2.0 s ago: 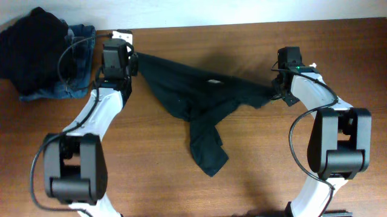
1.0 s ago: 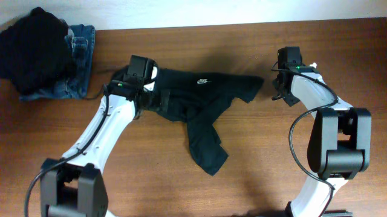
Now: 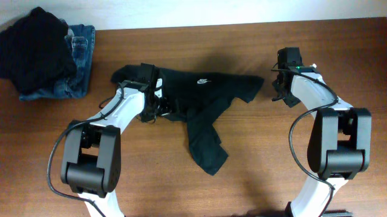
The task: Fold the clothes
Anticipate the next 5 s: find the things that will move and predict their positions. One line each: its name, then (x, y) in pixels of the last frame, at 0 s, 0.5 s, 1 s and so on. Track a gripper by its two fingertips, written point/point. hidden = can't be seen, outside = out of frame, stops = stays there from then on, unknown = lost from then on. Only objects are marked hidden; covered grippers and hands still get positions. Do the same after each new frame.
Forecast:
black T-shirt: (192, 103) (192, 103) (187, 108) (176, 116) (172, 119) (172, 119) (172, 119) (172, 119) (176, 117) (199, 106) (227, 99)
robot's left gripper: (156, 116)/(180, 109) (168, 116)/(169, 116) (156, 126)/(156, 126) (128, 124)/(132, 124) (114, 119)/(143, 121) (117, 115)/(146, 116) (120, 108)/(149, 109) (120, 108)/(149, 108) (121, 108)/(149, 108) (120, 108)/(149, 108) (130, 113)/(158, 111)
robot's right gripper: (288, 92)/(292, 97) (288, 92)/(292, 97) (288, 91)/(292, 97) (288, 91)/(292, 97) (251, 76)/(260, 82) (208, 83)/(210, 83) (188, 97)/(188, 97) (190, 101)/(190, 101) (203, 93)/(203, 93) (239, 84)/(239, 84) (273, 86)/(274, 87)

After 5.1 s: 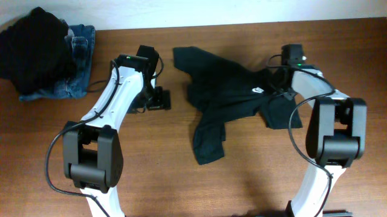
black T-shirt: (233, 98) (235, 96) (235, 96) (235, 96) (229, 97) (223, 97) stops
robot's left gripper: (137, 112)/(165, 109) (183, 102)/(207, 100) (194, 103)/(216, 100) (202, 100)/(211, 98) (195, 108)/(196, 108) (159, 104)/(165, 104) (148, 110)/(154, 110) (174, 112)/(196, 109) (178, 118)/(202, 113) (189, 115)/(196, 113) (184, 130)/(187, 129)

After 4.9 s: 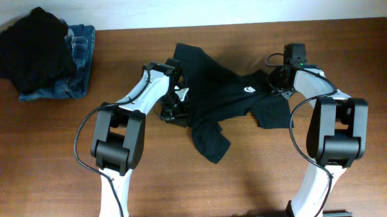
robot's left gripper: (187, 126)/(190, 126) (178, 137)/(181, 137) (185, 140)/(194, 141) (190, 141)/(202, 145) (200, 148)/(214, 154) (205, 152)/(219, 159) (204, 151)/(221, 159) (203, 149)/(224, 159) (204, 147)/(226, 158) (206, 145)/(229, 156) (207, 143)/(229, 154)
robot's right gripper: (273, 85)/(276, 88) (272, 84)/(276, 88) (269, 80)/(284, 95) (284, 73)/(306, 92) (288, 97)/(307, 119) (274, 109)/(287, 132) (281, 113)/(291, 138) (289, 122)/(299, 148) (287, 123)/(301, 147) (288, 123)/(301, 140) (293, 127)/(303, 140)

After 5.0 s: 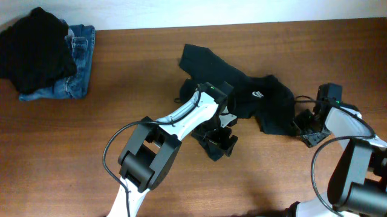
black T-shirt: (229, 100) (229, 100) (229, 100) (229, 100) (229, 100) (229, 100) (229, 100) (233, 99) (238, 104) (236, 104) (235, 103)
robot's left gripper: (207, 143)/(229, 154) (207, 142)/(229, 153) (207, 141)/(230, 153) (207, 141)/(230, 152) (206, 143)/(229, 154) (209, 146)/(224, 152) (206, 147)/(229, 156) (204, 147)/(229, 157) (200, 147)/(225, 157) (197, 129)/(220, 142) (174, 107)/(196, 121)
robot's right gripper: (293, 127)/(303, 140) (294, 128)/(303, 140) (288, 123)/(296, 132) (290, 126)/(292, 129) (290, 127)/(291, 128) (291, 128)/(291, 128) (291, 125)/(291, 126) (315, 99)/(315, 99) (315, 97)/(315, 97) (312, 99)/(312, 99) (309, 100)/(309, 100)

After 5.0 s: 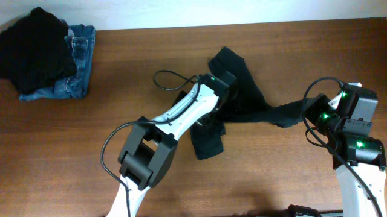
black T-shirt: (235, 103) (233, 102) (235, 102) (242, 99) (259, 97) (268, 96) (271, 92) (275, 92) (279, 92) (278, 85) (278, 80)
robot's left gripper: (174, 107)/(196, 121) (166, 104)/(189, 118) (173, 108)/(197, 121) (199, 113)/(224, 127) (206, 108)/(231, 123) (227, 117)/(250, 136) (237, 120)/(259, 141) (235, 114)/(258, 133) (258, 124)/(280, 146) (257, 117)/(281, 137) (261, 112)/(287, 130)
robot's right gripper: (309, 100)/(309, 100) (310, 93)/(310, 93) (319, 91)/(320, 91) (321, 79)/(321, 79) (344, 56)/(344, 56) (341, 51)/(342, 51) (356, 31)/(356, 32) (354, 29)/(354, 29) (346, 28)/(346, 29) (329, 15)/(329, 15) outside

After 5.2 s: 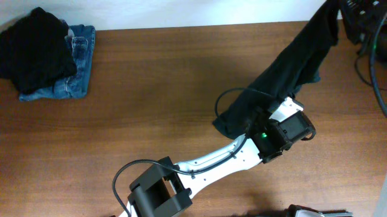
black T-shirt: (279, 78) (270, 78) (268, 78) (269, 74) (268, 71) (266, 68) (266, 67) (266, 66) (266, 65) (280, 72) (283, 82)
robot's left gripper: (259, 109)/(286, 125) (257, 102)/(285, 116) (249, 100)/(279, 110) (244, 97)/(273, 105) (242, 99)/(271, 106) (235, 95)/(264, 101) (235, 95)/(263, 101) (242, 95)/(245, 95) (240, 99)/(240, 99) (224, 107)/(224, 107) (202, 103)/(202, 103)
robot's right gripper: outside outside outside outside outside outside outside outside outside outside (328, 8)/(328, 8)

